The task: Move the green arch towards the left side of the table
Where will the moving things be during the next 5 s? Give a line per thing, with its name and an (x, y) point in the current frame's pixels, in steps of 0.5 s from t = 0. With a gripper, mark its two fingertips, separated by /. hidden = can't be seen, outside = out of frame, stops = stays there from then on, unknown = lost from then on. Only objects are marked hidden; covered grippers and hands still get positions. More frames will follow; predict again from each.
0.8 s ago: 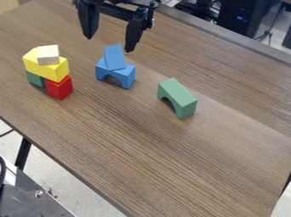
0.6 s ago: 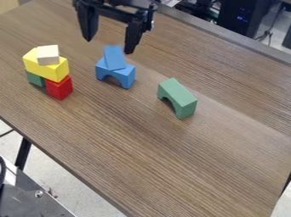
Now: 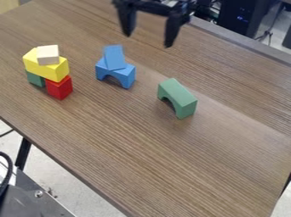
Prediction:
green arch block: (177, 98) (177, 98) (177, 98) (177, 98) (177, 98) (177, 98) (177, 98) (177, 100) (170, 95) (161, 84) (142, 92)
black robot gripper: (128, 36)/(168, 47) (155, 34)/(197, 39) (164, 48)/(202, 47) (162, 77)/(196, 71) (164, 87)/(197, 77) (163, 91)/(194, 79) (160, 101)/(189, 91) (164, 107)/(186, 97) (156, 103)/(178, 92) (145, 91)/(170, 80) (126, 100)/(150, 88)

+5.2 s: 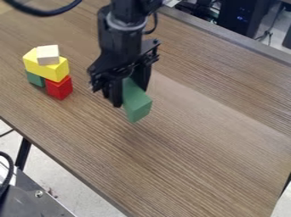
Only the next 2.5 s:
green arch block: (133, 98) (117, 96) (107, 103) (103, 105) stops
black robot gripper: (117, 107)/(141, 93) (103, 104)/(125, 90) (95, 111)/(113, 97) (90, 117)/(111, 97) (91, 84)/(124, 70) (110, 53)/(155, 48)

